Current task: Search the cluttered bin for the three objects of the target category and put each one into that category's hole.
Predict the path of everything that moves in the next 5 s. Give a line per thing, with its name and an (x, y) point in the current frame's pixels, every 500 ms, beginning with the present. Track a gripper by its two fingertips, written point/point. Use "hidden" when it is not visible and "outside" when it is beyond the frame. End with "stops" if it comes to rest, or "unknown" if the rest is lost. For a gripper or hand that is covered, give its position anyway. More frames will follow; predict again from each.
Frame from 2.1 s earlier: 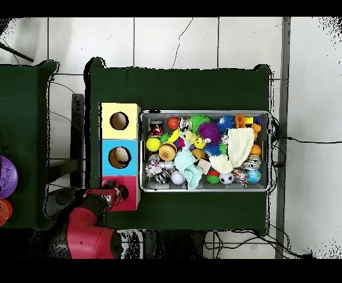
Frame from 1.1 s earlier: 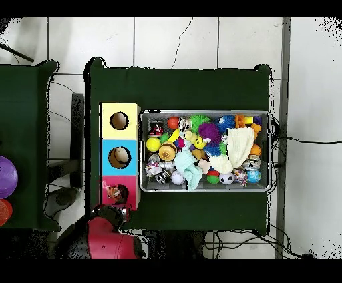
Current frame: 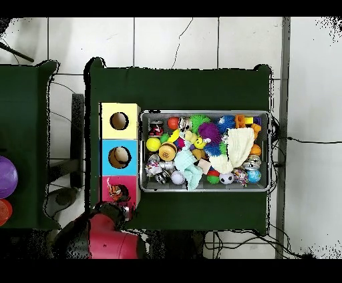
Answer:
purple plastic bowl: (1, 177) (1, 177) (1, 177) (1, 177) (1, 178) (1, 178) (0, 176) (0, 168) hidden hidden hidden
gripper: (129, 195)/(129, 195) (117, 204)/(117, 204) (114, 198)/(114, 198) (119, 185)/(119, 185) (117, 177)/(117, 177) (111, 179)/(111, 179) (109, 187)/(109, 187) (114, 185)/(114, 185) (119, 182)/(119, 182) stops

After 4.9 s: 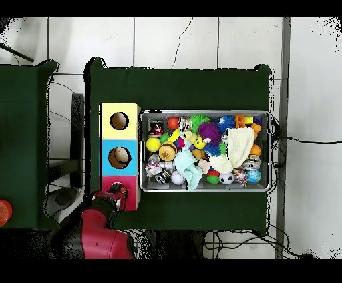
gripper: (120, 184)/(120, 184) (120, 185)/(120, 185) (120, 183)/(120, 183) (120, 183)/(120, 183) (120, 184)/(120, 184) (119, 186)/(119, 186) (120, 190)/(120, 190) (118, 190)/(118, 190) (121, 190)/(121, 190) (123, 196)/(123, 196) (122, 195)/(122, 195)

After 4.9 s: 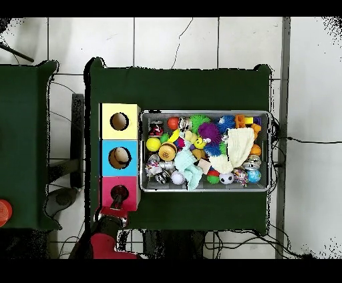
gripper: (122, 195)/(122, 195) (121, 196)/(121, 196) (118, 213)/(118, 213) (129, 215)/(129, 215) (137, 190)/(137, 190) (138, 181)/(138, 181) (139, 176)/(139, 176) (139, 178)/(139, 178) (139, 181)/(139, 181) (156, 178)/(156, 178) (168, 173)/(168, 173)

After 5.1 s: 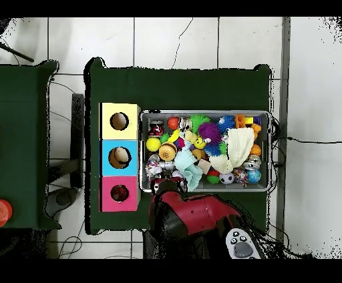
gripper: (168, 172)/(168, 172) (167, 170)/(167, 170) (175, 172)/(175, 172) (178, 173)/(178, 173) (178, 172)/(178, 172) (178, 168)/(178, 168) (175, 169)/(183, 165) (174, 167)/(183, 163) (172, 165)/(183, 162) (169, 161)/(180, 158) (170, 162)/(181, 159)

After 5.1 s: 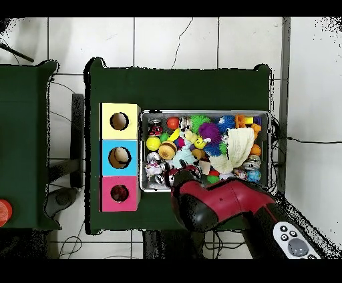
pale yellow duck plush: (190, 137) (190, 137) (190, 137) (190, 137) (190, 137) (189, 138) (190, 137) (191, 137) (191, 135) (193, 127) (194, 128)
gripper: (171, 163)/(182, 160) (180, 158)/(191, 155) (186, 148)/(197, 146) (186, 143)/(197, 140) (183, 144)/(193, 140) (180, 144)/(189, 141) (181, 143)/(189, 139) (184, 142)/(193, 138) (184, 140)/(193, 136) (185, 134)/(195, 130) (189, 126)/(199, 122)

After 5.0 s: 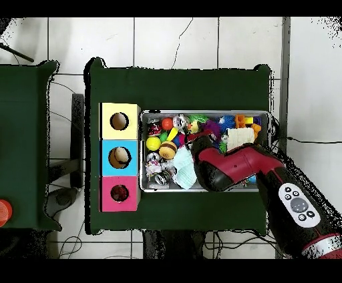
pale yellow duck plush: (194, 128) (196, 127) hidden hidden hidden (193, 145) (193, 148) (192, 152) (190, 155) hidden hidden
crushed silver can: (181, 122) (180, 122) (181, 124) (182, 128) (183, 129) (183, 126) stops
gripper: (189, 126)/(199, 122) (190, 118)/(200, 115) (191, 117)/(200, 114) (194, 120)/(203, 118) (195, 123)/(205, 120) (198, 130)/(208, 127) (195, 135)/(205, 132) (190, 137)/(199, 135) (186, 142)/(196, 141) (189, 148)/(189, 148) (189, 150)/(189, 150)

